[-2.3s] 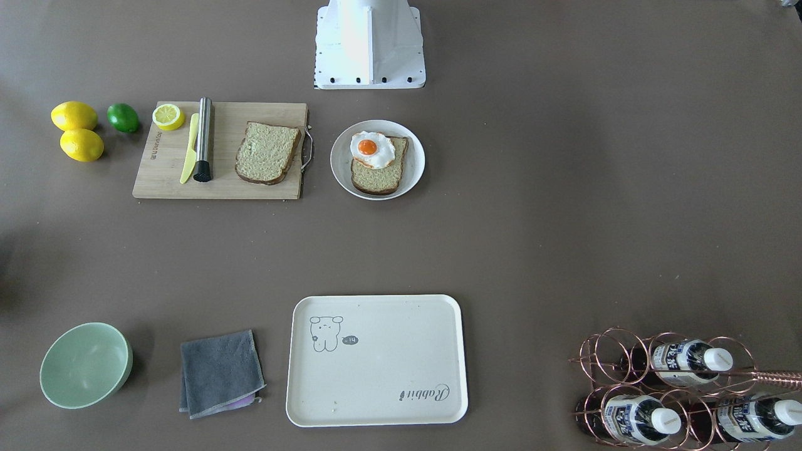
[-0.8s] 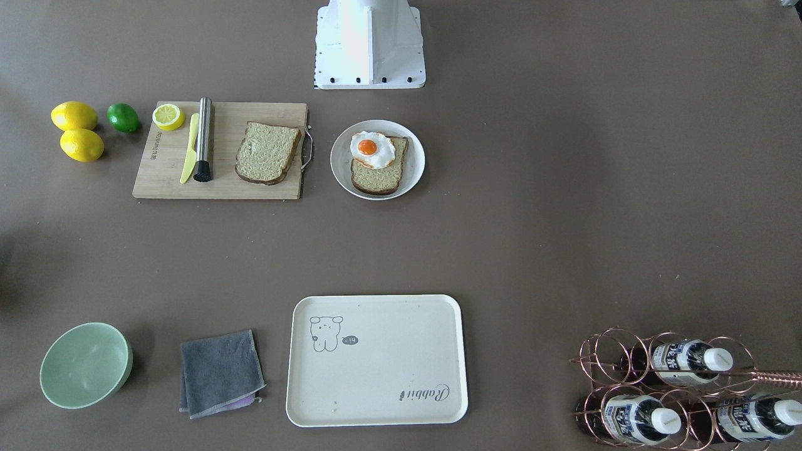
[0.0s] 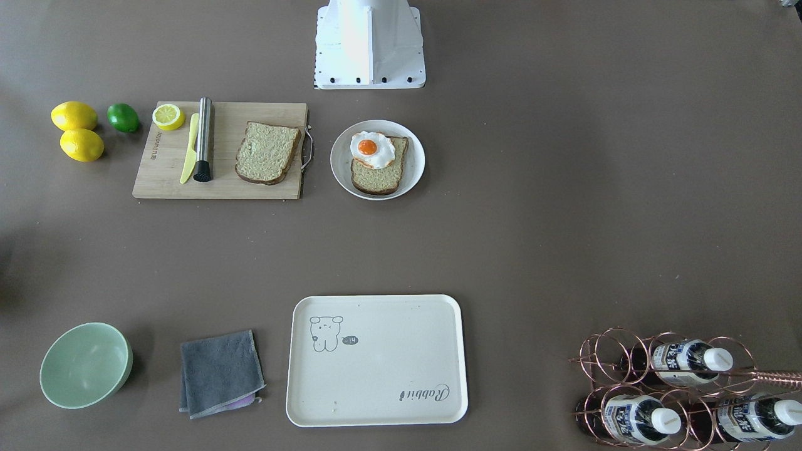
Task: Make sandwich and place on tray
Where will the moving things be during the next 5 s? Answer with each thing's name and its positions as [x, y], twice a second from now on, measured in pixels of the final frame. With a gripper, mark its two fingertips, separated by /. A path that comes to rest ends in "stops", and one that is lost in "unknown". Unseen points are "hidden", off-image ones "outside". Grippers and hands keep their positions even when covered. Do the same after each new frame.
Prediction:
robot's left gripper: outside outside outside outside outside outside outside/[798, 171] outside/[792, 176] outside/[769, 192] [713, 199]/[657, 187] [634, 200]/[583, 181]

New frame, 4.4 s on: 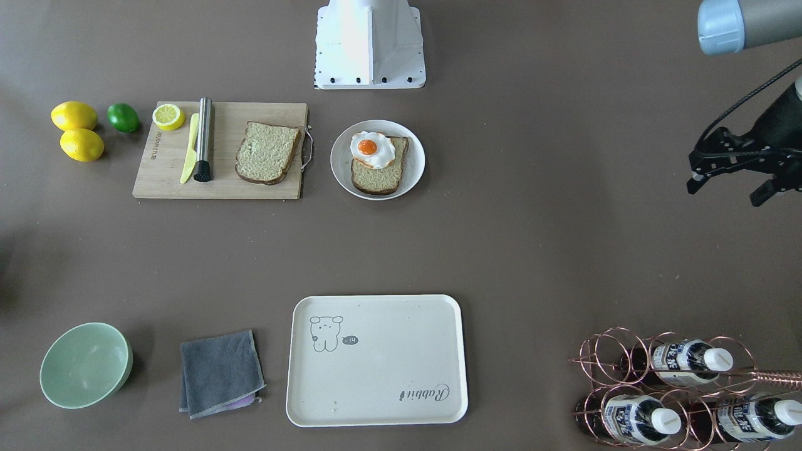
robot's left gripper: [747, 200]/[688, 189] [647, 199]/[595, 182] [577, 196]/[529, 180] [532, 188]/[485, 175] [521, 186]/[475, 173] [506, 180]/[460, 167] [494, 180]/[449, 168] stops
robot's right gripper: outside outside outside [14, 183]/outside [104, 176]/[57, 195] [183, 176]/[141, 192] [235, 167]/[195, 179] [263, 151]/[225, 162] [261, 143]/[224, 152] [262, 145]/[234, 150] [258, 147]/[236, 151]

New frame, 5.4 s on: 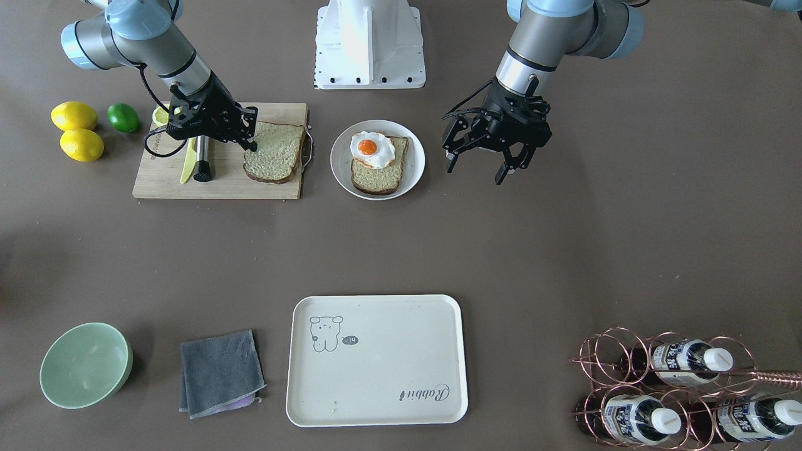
plain bread slice: [273, 152] [282, 151] [320, 154] [359, 157] [370, 154] [378, 152] stops
robot's left gripper: [494, 182]/[450, 170] [494, 182]/[451, 171] [493, 182]/[450, 171] [492, 182]/[448, 170] [492, 182]/[448, 171] [492, 183]/[448, 171] [490, 183]/[446, 171] [456, 175]/[417, 163] [441, 169]/[416, 160] [441, 165]/[420, 158] [433, 161]/[412, 153]
robot's right gripper: [254, 149]/[248, 150] [259, 143]/[256, 144] [280, 152]/[278, 153] [337, 154]/[335, 155] [356, 148]/[354, 149] [356, 151]/[353, 152] [365, 141]/[340, 152] [339, 146]/[306, 161] [310, 166]/[277, 179] [299, 173]/[266, 185] [296, 176]/[263, 188]

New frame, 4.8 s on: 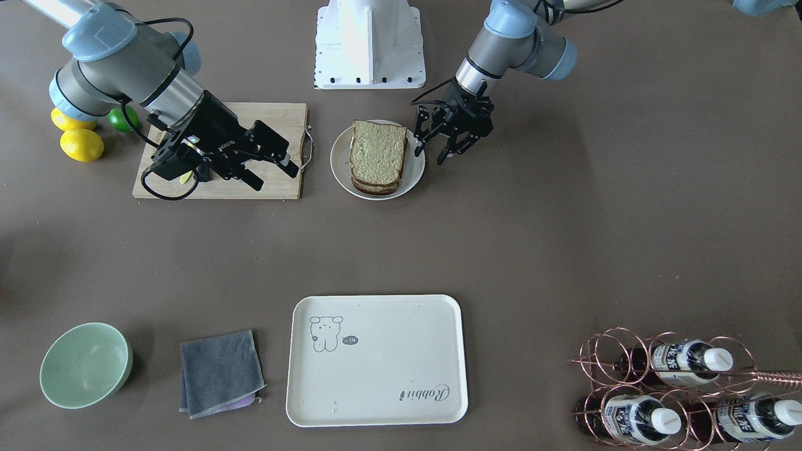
plain bread slice: [377, 153] [377, 153] [378, 149] [381, 142] [379, 140] [376, 142] [366, 163] [357, 184] [357, 197] [362, 250] [367, 302]
round white plate: [377, 160] [377, 160] [377, 158] [377, 154] [375, 152] [372, 154] [364, 179] [356, 202] [357, 213] [363, 266] [369, 319]
bread slice with egg topping: [378, 165] [378, 165] [378, 163] [376, 158] [374, 156] [371, 158] [365, 182] [358, 206] [359, 218] [366, 271] [373, 324]
fried egg: hidden hidden hidden hidden hidden hidden hidden [346, 186] [345, 198] [349, 252] [354, 306]
robot's left gripper: [435, 162]/[415, 154] [431, 162]/[412, 155] [428, 164]/[414, 159] [420, 162]/[419, 162] [419, 158]/[418, 158] [421, 155]/[420, 155] [419, 168]/[417, 168] [407, 194]/[406, 194] [416, 245]/[415, 245] [420, 302]/[419, 303] [419, 323]/[418, 324]
robot's right gripper: [296, 175]/[263, 187] [292, 178]/[259, 189] [289, 178]/[257, 189] [286, 178]/[254, 189] [286, 178]/[253, 189] [286, 178]/[253, 189] [264, 178]/[232, 188] [212, 181]/[180, 191] [203, 185]/[171, 195] [200, 189]/[168, 199] [200, 193]/[168, 202]

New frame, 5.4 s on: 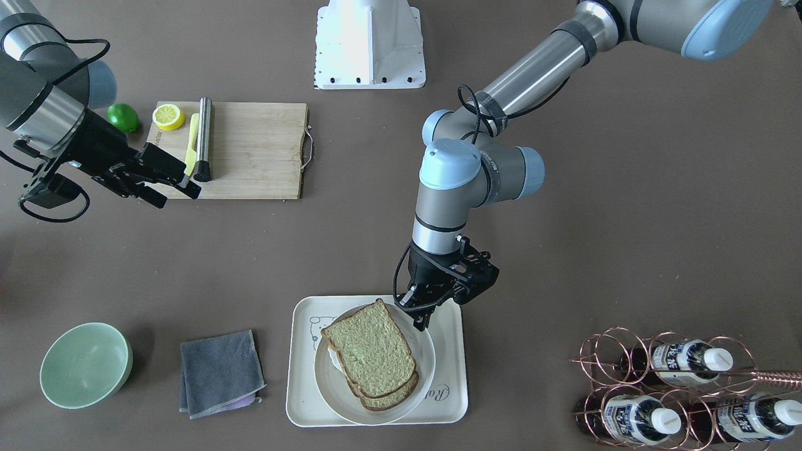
robot's left gripper: [422, 324]/[421, 325] [426, 322]/[426, 323] [435, 317]/[424, 324] [440, 321]/[427, 328] [472, 305]/[446, 317] [542, 270]/[499, 280] [671, 233]/[617, 242] outside/[749, 216] outside outside outside
robot's right gripper: [200, 195]/[167, 204] [199, 197]/[167, 205] [198, 198]/[166, 206] [197, 199]/[165, 207] [184, 203]/[152, 210] [139, 214]/[105, 220] [51, 227]/[5, 234] outside outside outside outside

